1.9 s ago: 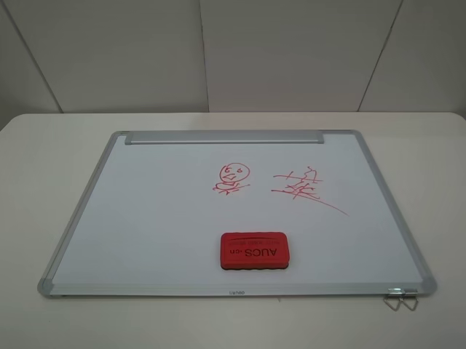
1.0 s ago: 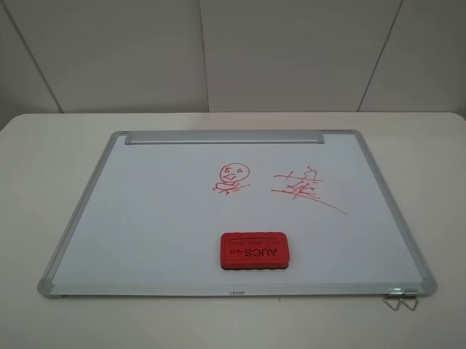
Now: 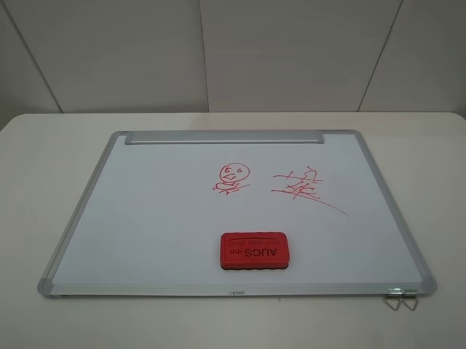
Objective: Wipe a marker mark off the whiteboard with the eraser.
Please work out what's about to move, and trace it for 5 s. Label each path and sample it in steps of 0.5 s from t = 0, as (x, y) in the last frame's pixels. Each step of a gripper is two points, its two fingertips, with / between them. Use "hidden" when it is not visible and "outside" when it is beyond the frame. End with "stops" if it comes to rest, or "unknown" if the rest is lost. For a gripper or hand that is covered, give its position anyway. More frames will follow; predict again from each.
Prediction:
red whiteboard eraser: (255, 251) (255, 251) (255, 251) (255, 251) (255, 251) (255, 250) (255, 249) (242, 228) (226, 201) (216, 183) (214, 183)
black robot gripper: outside (363, 225)/(354, 213) (250, 249)/(258, 227) (256, 276)/(259, 236) (267, 284)/(263, 235) (263, 278)/(261, 234) (259, 271)/(258, 233) (243, 248)/(246, 213) (222, 220)/(230, 187) (206, 197)/(225, 170) (202, 194)/(225, 171)

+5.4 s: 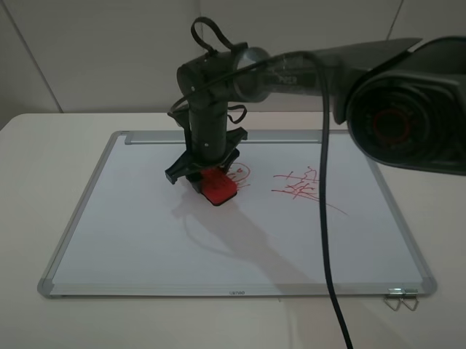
red whiteboard eraser: (212, 182) (226, 174) (241, 165) (238, 167) (213, 182) (198, 193) (227, 183) (250, 175) (273, 182) (296, 189) (336, 212)
black robot gripper: (199, 190)/(226, 173) (213, 181)/(240, 165) (228, 171)/(254, 157) (225, 173)/(251, 159) (199, 190)/(226, 173) (184, 202)/(211, 184) (213, 191)/(240, 175) (236, 182)/(264, 166) (258, 188)/(289, 174) (279, 194)/(313, 181) (316, 216)/(355, 204)

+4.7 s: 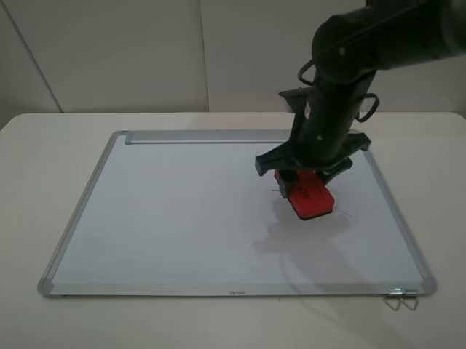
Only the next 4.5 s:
red whiteboard eraser: (304, 191) (345, 219) (370, 239) stops
black robot gripper: (286, 196)/(322, 183) (325, 222)/(364, 212) (350, 241)/(390, 233) (352, 226)/(404, 222) (396, 185)/(433, 188) outside outside outside outside outside

